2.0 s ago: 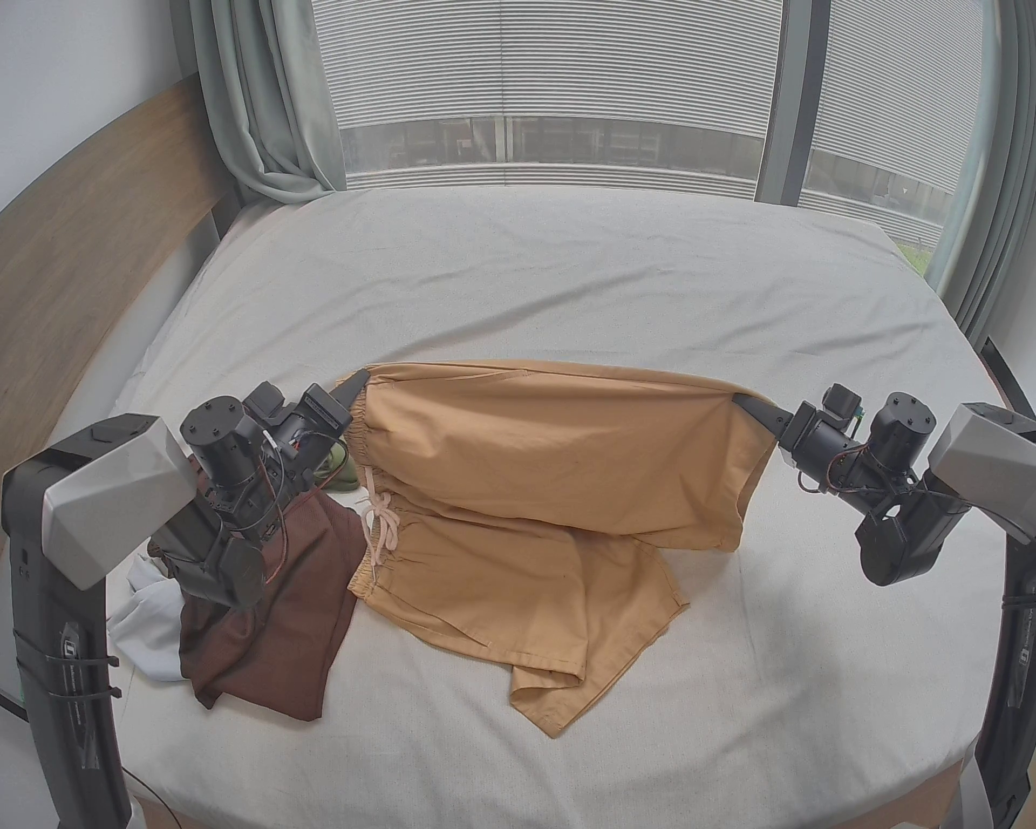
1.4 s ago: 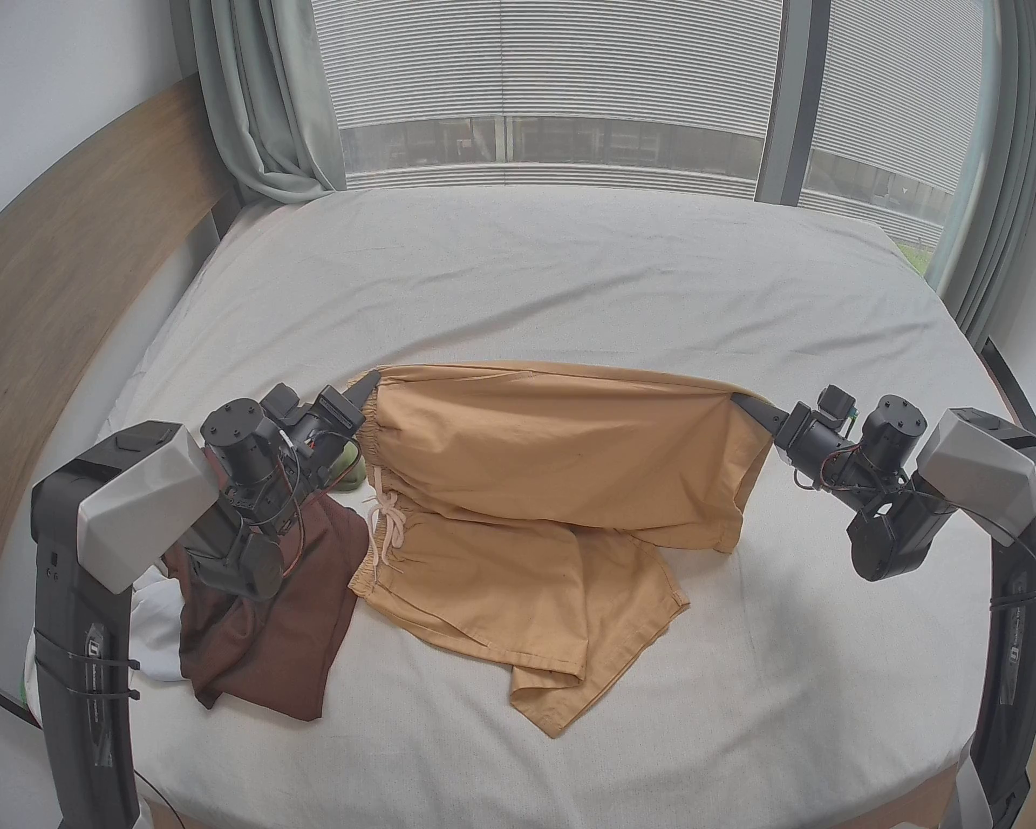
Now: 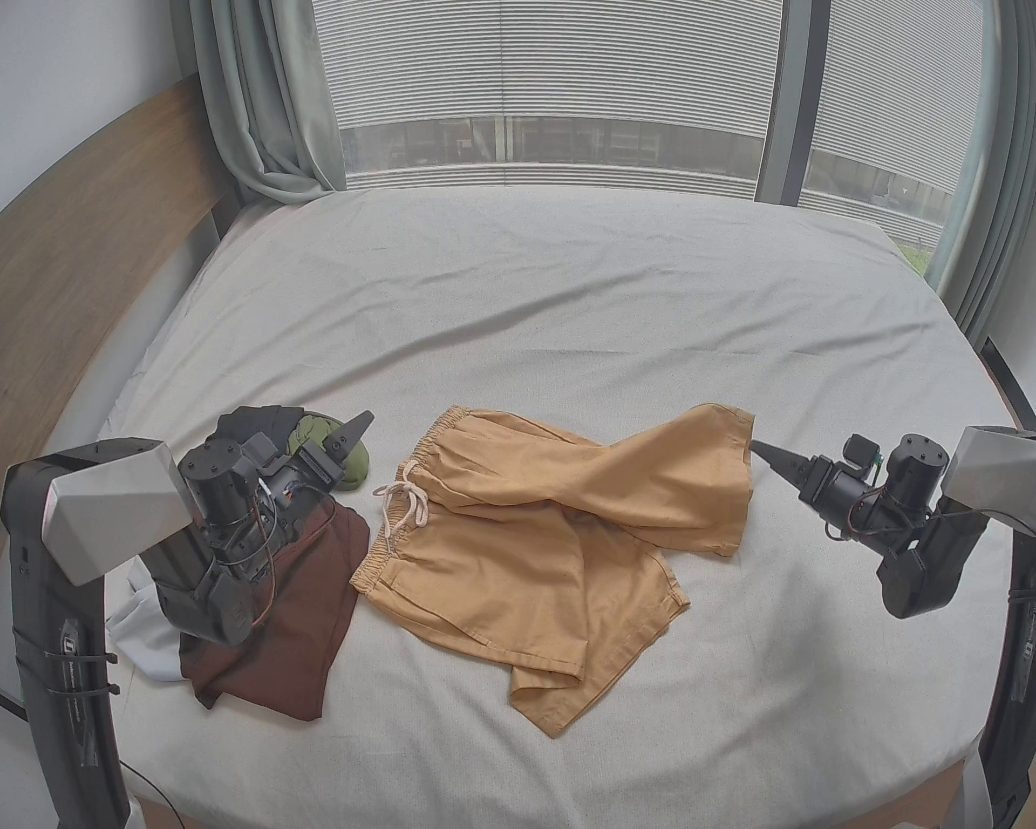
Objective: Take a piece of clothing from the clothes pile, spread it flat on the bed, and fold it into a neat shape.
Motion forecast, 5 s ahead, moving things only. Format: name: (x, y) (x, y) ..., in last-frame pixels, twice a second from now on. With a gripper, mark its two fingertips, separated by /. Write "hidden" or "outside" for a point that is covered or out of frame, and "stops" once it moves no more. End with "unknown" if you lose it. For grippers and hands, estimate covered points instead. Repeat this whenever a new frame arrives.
tan drawstring shorts: (554, 547) (554, 547) (554, 547) (554, 547) (554, 547) (555, 547) (556, 547) (558, 547) (568, 547) (578, 548) (580, 549)
robot's left gripper: (336, 452)/(369, 415) (335, 505)/(377, 480) (343, 554)/(387, 531) (346, 580)/(390, 557) (358, 577)/(388, 562) (371, 568)/(375, 566) stops
robot's right gripper: (756, 441)/(776, 461) (722, 531)/(751, 537) (707, 554)/(738, 558) (699, 563)/(732, 567) (693, 570)/(727, 574) (673, 577)/(710, 581) (648, 593)/(684, 597) (676, 597)/(678, 597) (727, 567)/(729, 567) (758, 535)/(760, 536) (752, 529)/(764, 535)

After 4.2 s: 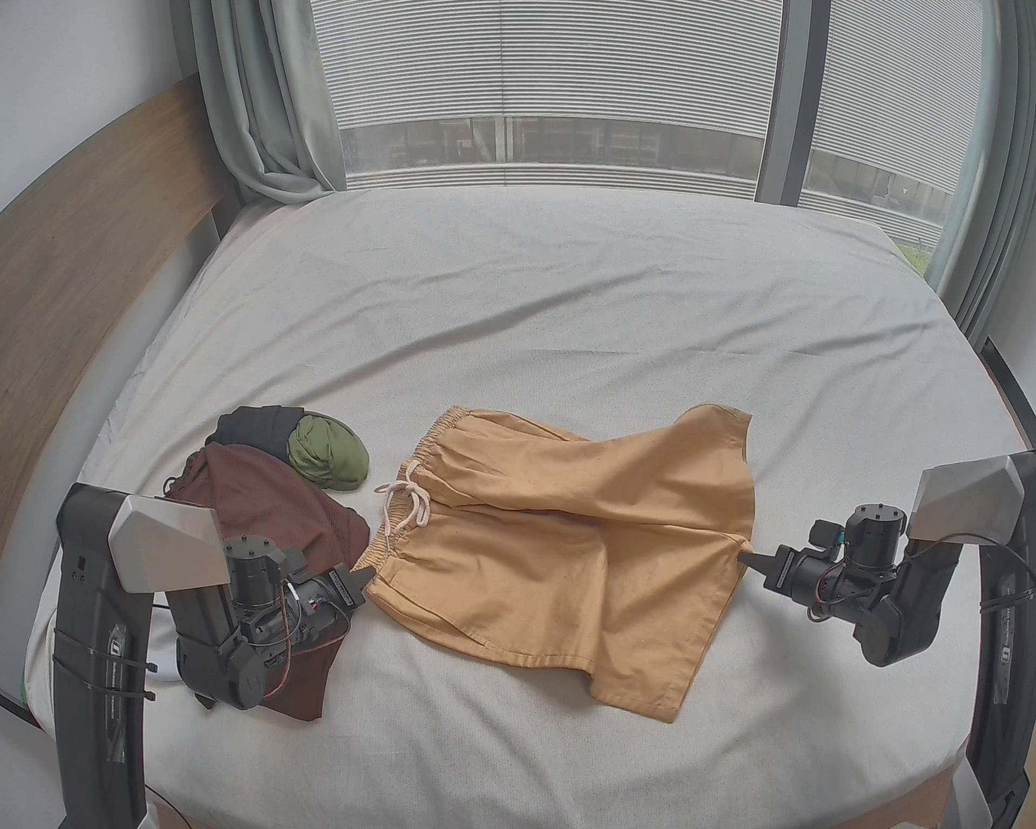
tan drawstring shorts: (575, 547) (580, 549) (580, 549) (580, 549) (580, 549) (580, 549) (580, 549) (580, 552) (579, 568) (575, 582) (573, 593)
robot's left gripper: (369, 570)/(372, 568) (368, 571)/(372, 569) (369, 570)/(372, 568) (369, 571)/(373, 569) (369, 571)/(373, 569) (370, 571)/(373, 569) (370, 571)/(373, 569) (370, 579)/(373, 578) (350, 621)/(354, 619) (336, 668)/(340, 668) (342, 676)/(346, 676)
robot's right gripper: (743, 553)/(744, 554) (758, 533)/(760, 534) (737, 532)/(771, 549) (700, 616)/(741, 628) (694, 648)/(739, 656) (675, 681)/(724, 686) (691, 676)/(705, 679) (701, 679)/(703, 679) (735, 696)/(737, 696) (753, 711)/(755, 711) (753, 705)/(756, 705)

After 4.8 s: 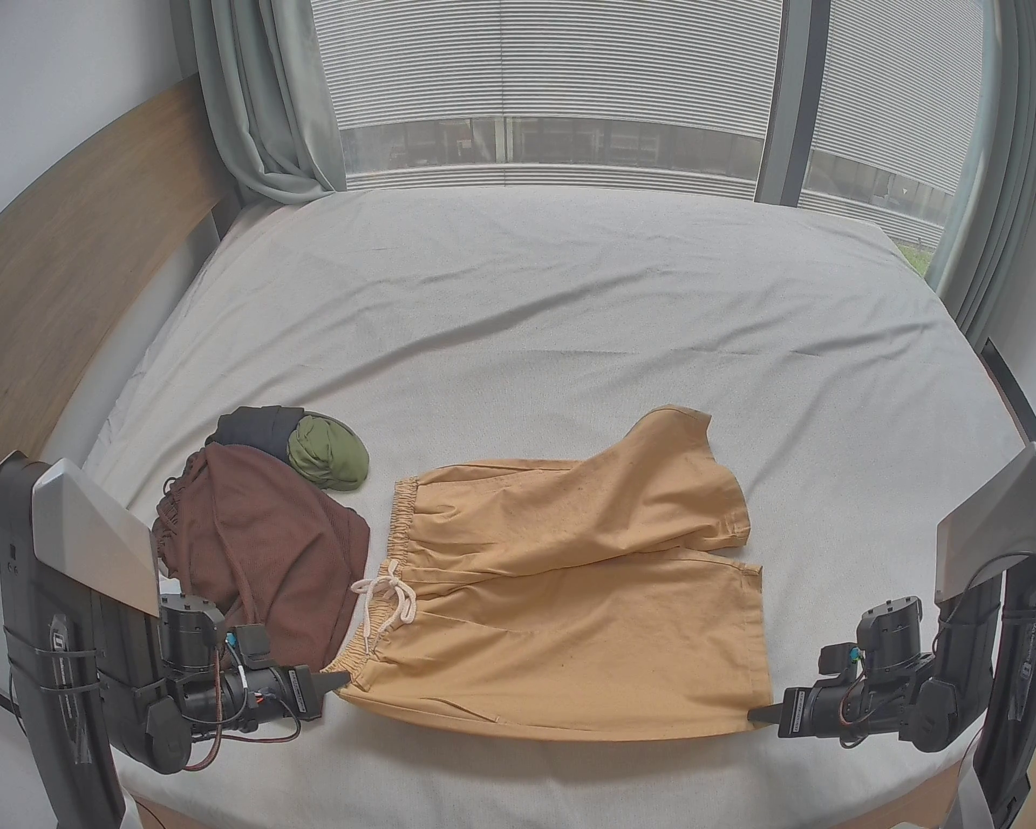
robot's left gripper: (341, 675)/(345, 675) (330, 679)/(360, 678) (321, 654)/(369, 648) (323, 651)/(371, 643) (327, 657)/(375, 649) (327, 658)/(375, 650) (327, 657)/(375, 649) (325, 649)/(372, 641) (324, 580)/(366, 559) (332, 522)/(373, 500) (358, 497)/(396, 471)
robot's right gripper: (753, 711)/(756, 711) (744, 700)/(760, 700) (729, 611)/(773, 622) (724, 516)/(760, 544) (723, 515)/(756, 541) (739, 536)/(741, 537) (760, 540)/(762, 542) (742, 535)/(777, 561) (736, 564)/(779, 583) (734, 579)/(778, 594) (731, 593)/(776, 607)

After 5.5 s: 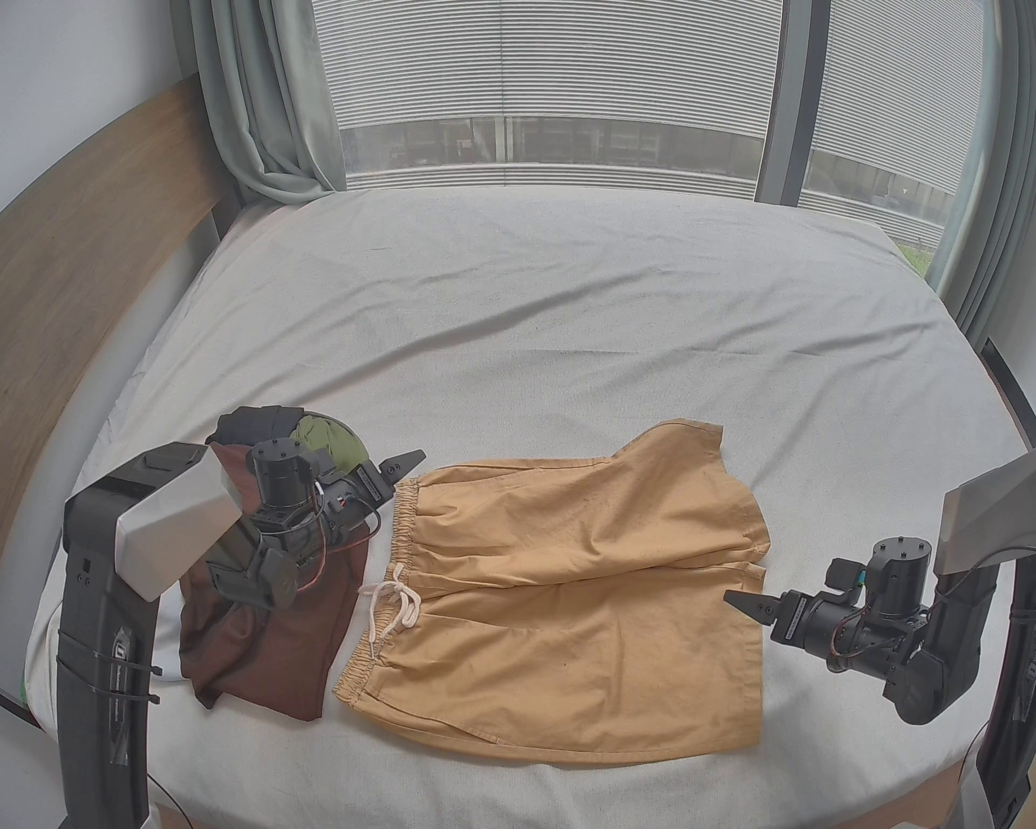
robot's left gripper: (382, 485)/(420, 454) (398, 484)/(437, 454) (416, 476)/(439, 458) (411, 459)/(413, 457) (386, 454)/(389, 453) (375, 450)/(377, 448) (356, 468)/(397, 435) (345, 520)/(390, 488) (328, 588)/(377, 574) (330, 638)/(380, 626) (338, 678)/(389, 667)

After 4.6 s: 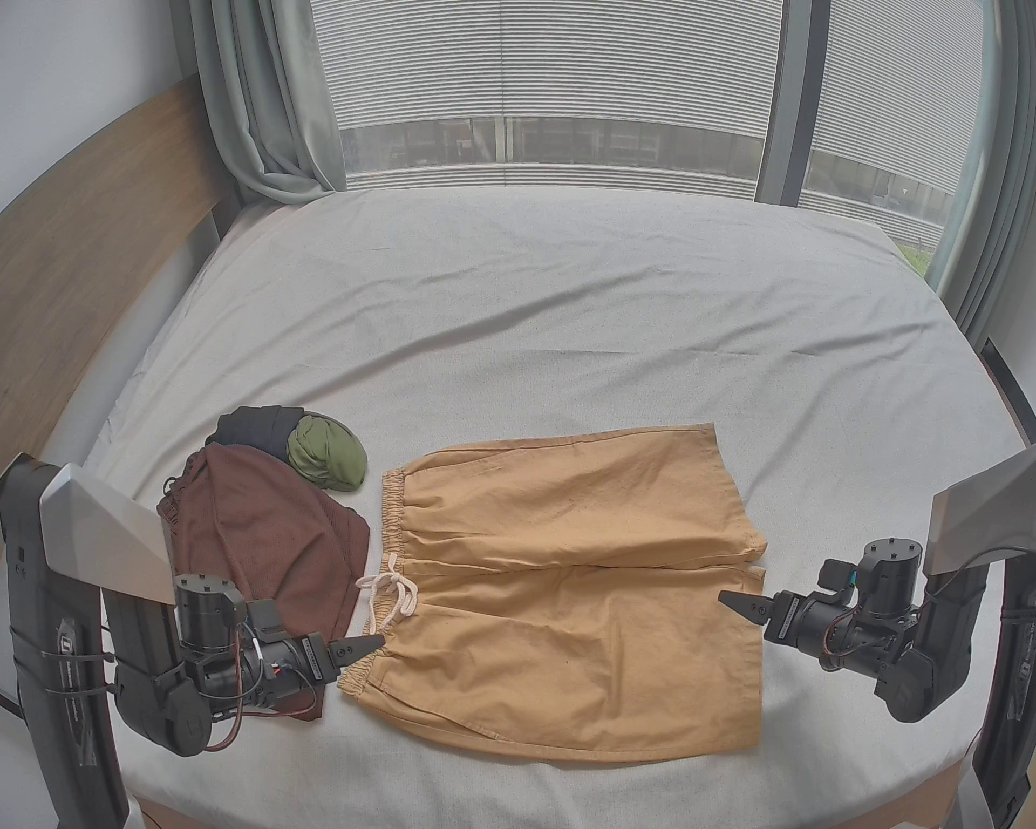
robot's left gripper: (330, 648)/(381, 637) (339, 681)/(390, 671) (350, 682)/(380, 676) (362, 679)/(366, 678) (363, 678)/(367, 678) (363, 679)/(367, 678) (363, 679)/(367, 678) (362, 680)/(366, 679) (358, 716)/(362, 717) (361, 708)/(365, 708) (374, 661)/(378, 660)
robot's right gripper: (724, 592)/(769, 605) (724, 592)/(769, 605) (724, 592)/(769, 606) (728, 621)/(776, 627) (730, 687)/(781, 687) (712, 715)/(765, 718) (725, 722)/(746, 723) (737, 720)/(740, 720) (748, 735)/(751, 735) (745, 685)/(748, 685) (751, 651)/(753, 651)

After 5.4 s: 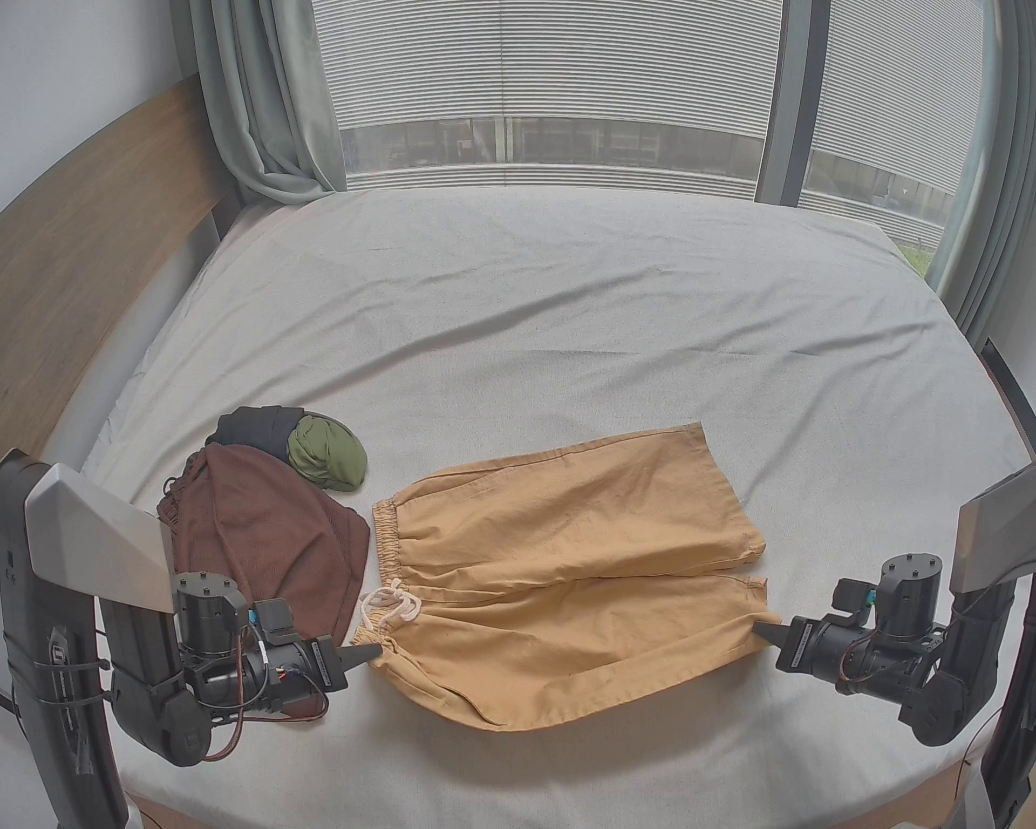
tan drawstring shorts: (565, 575) (569, 563) (572, 552) (573, 541) (575, 535) (577, 529) (577, 524) (578, 515) (582, 504) (583, 497) (583, 494)
robot's left gripper: (375, 648)/(378, 647) (372, 621)/(376, 620) (386, 587)/(390, 585) (385, 566)/(388, 563) (382, 551)/(385, 548) (383, 535)/(386, 532) (382, 522)/(385, 518) (379, 511)/(382, 508) (376, 502)/(379, 499) (377, 490)/(379, 486) (379, 485)/(381, 482)
robot's right gripper: (758, 623)/(760, 624) (766, 591)/(768, 591) (770, 559)/(773, 560) (770, 528)/(772, 529) (768, 501)/(770, 502) (766, 472)/(768, 473) (767, 447)/(769, 448) (760, 416)/(762, 417) (754, 394)/(757, 396) (754, 374)/(756, 376) (737, 377)/(740, 379)

